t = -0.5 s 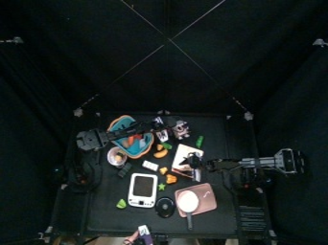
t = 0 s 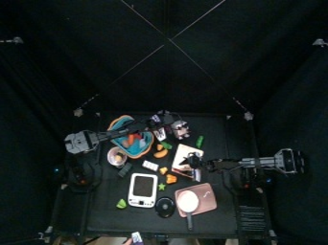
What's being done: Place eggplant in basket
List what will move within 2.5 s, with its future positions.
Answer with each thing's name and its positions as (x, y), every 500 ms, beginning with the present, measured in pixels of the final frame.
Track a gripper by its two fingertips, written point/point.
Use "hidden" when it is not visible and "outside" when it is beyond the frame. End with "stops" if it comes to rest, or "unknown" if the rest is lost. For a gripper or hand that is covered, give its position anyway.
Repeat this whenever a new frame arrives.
purple toy eggplant: (168, 120) (153, 131) (133, 142) (131, 144) stops
left gripper: (172, 123)/(170, 115) (156, 135)/(155, 127) (136, 146)/(137, 139) (133, 148)/(136, 141) (133, 150)/(137, 141) (131, 150)/(134, 140)

